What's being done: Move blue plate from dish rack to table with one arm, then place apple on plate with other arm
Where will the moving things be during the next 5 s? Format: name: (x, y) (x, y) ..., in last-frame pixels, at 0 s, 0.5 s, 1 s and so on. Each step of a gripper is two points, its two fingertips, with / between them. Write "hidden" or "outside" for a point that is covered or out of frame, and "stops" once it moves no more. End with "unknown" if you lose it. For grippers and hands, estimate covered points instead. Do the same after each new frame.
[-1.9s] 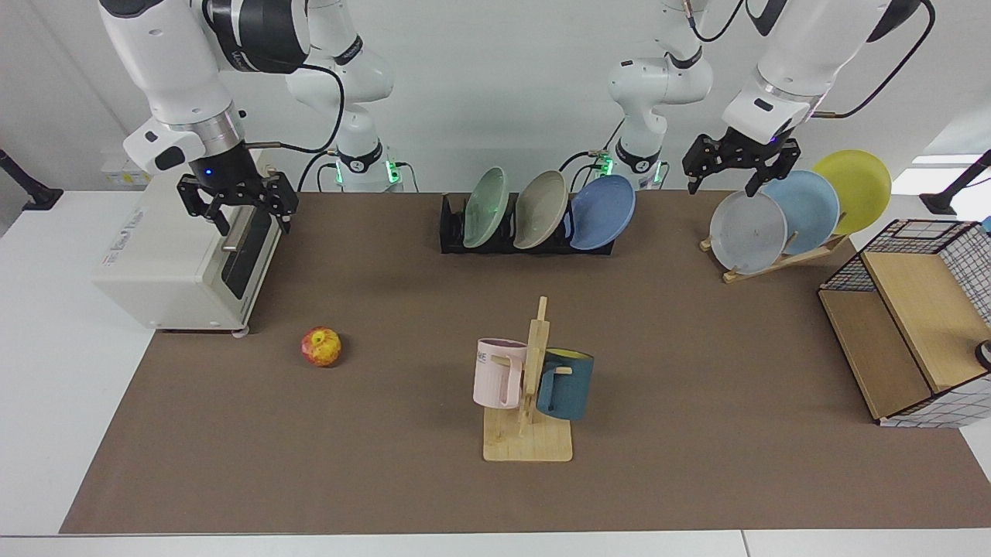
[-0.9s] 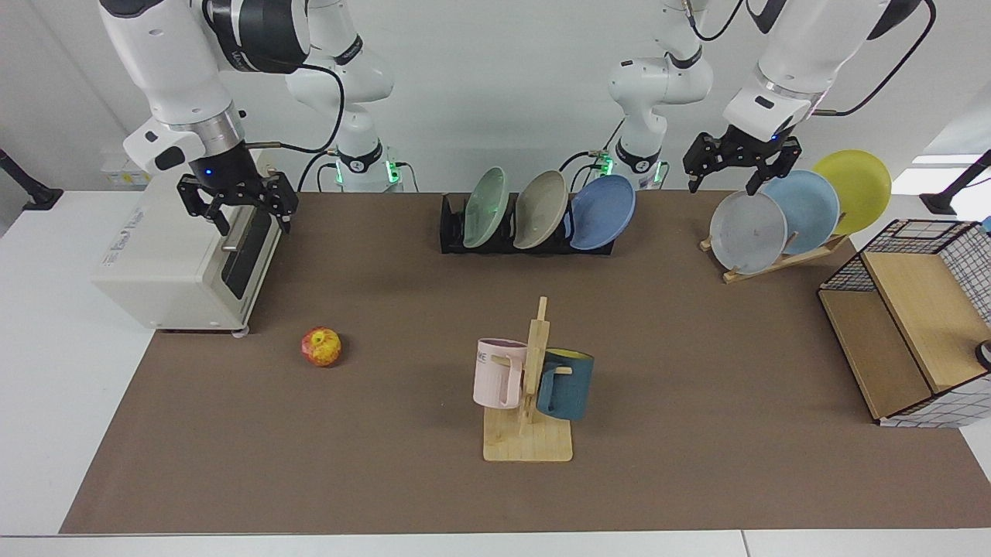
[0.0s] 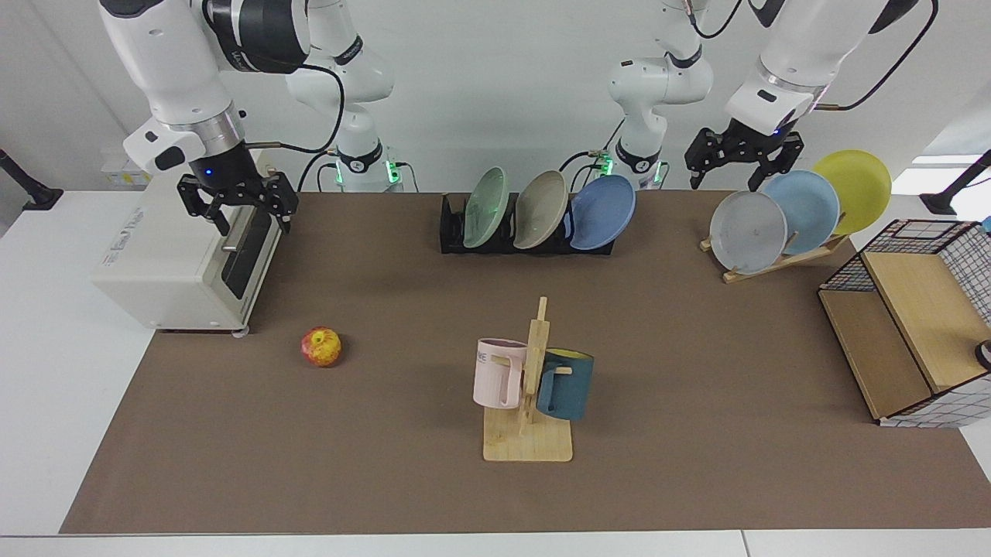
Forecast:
blue plate: (601, 212) (601, 212) (601, 212) (601, 212) (601, 212) (601, 212) (598, 212) (598, 209) (624, 210) (633, 221) (618, 277)
robot's left gripper: (695, 187)/(749, 189) (690, 184)/(743, 185) (676, 176)/(726, 178) (641, 187)/(684, 191) (616, 201)/(656, 206) (609, 201)/(638, 205) (615, 202)/(625, 204) (632, 203)/(636, 204) (655, 199)/(659, 199) (677, 222)/(681, 222) (650, 276)/(654, 276)
robot's right gripper: (229, 234)/(285, 232) (229, 234)/(285, 232) (229, 234)/(285, 232) (229, 234)/(285, 232) (229, 234)/(285, 232) (233, 233)/(289, 231) (236, 234)/(292, 232) (244, 239)/(299, 236) (253, 272)/(306, 270) (274, 324)/(325, 321) (292, 344)/(339, 342)

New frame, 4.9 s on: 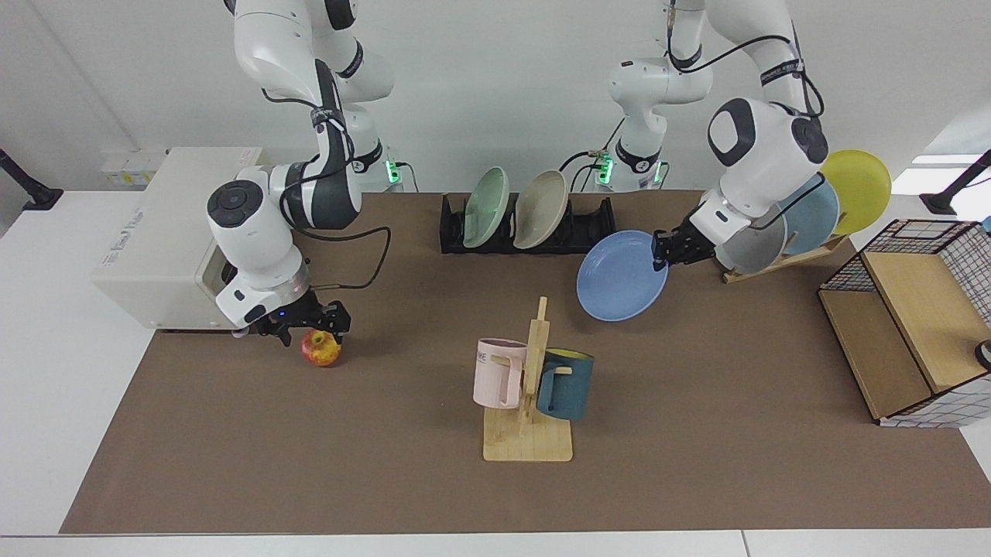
blue plate: (622, 275) (585, 290) (565, 296) (547, 298) stops
red-yellow apple: (320, 347) (320, 347) (320, 348) (320, 348) (319, 348) (320, 346) (318, 327) (331, 299) (374, 287) (399, 281) (483, 270)
robot's left gripper: (654, 270)/(658, 270) (616, 291)/(619, 292) (590, 296)/(593, 297) (568, 288)/(590, 298) (583, 289)/(621, 300) (645, 252)/(692, 260) (668, 218)/(720, 224) (675, 206)/(728, 212) (682, 201)/(736, 207) (684, 202)/(739, 207) (691, 203)/(745, 207)
robot's right gripper: (291, 344)/(339, 342) (297, 344)/(341, 342) (297, 352)/(341, 349) (299, 354)/(342, 351) (302, 353)/(345, 350) (308, 354)/(343, 351) (308, 336)/(343, 332) (306, 303)/(344, 299) (361, 293)/(398, 291) (422, 276)/(458, 277) (469, 273)/(503, 278)

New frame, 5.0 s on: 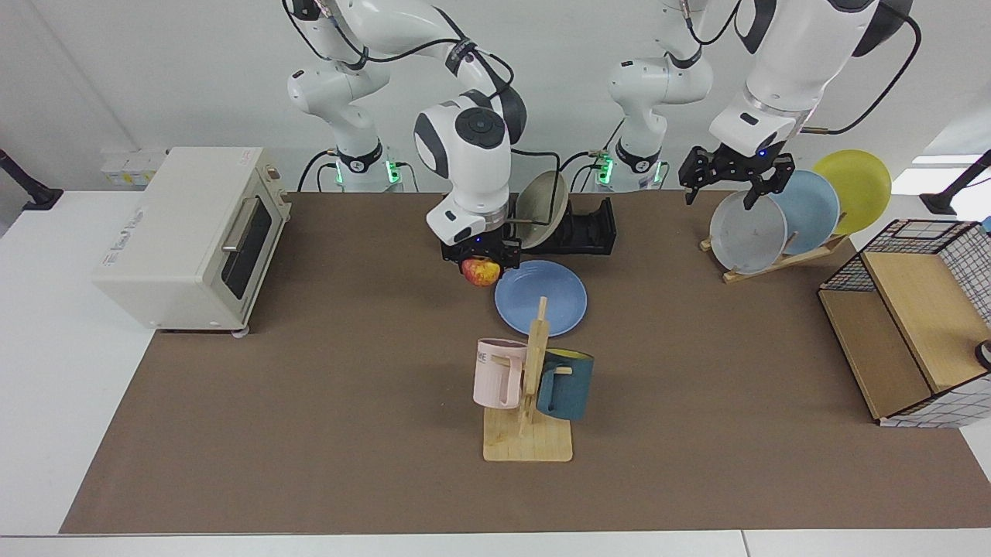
red-yellow apple: (482, 269) (512, 280) (533, 285) stops
robot's right gripper: (467, 273)/(502, 277) (505, 287)/(538, 294) (524, 286)/(555, 293) (530, 285)/(560, 291) (520, 287)/(558, 297) (522, 271)/(562, 281) (471, 278)/(515, 284) (388, 273)/(432, 276) (310, 268)/(357, 267) (270, 247)/(322, 246) (245, 235)/(299, 233)

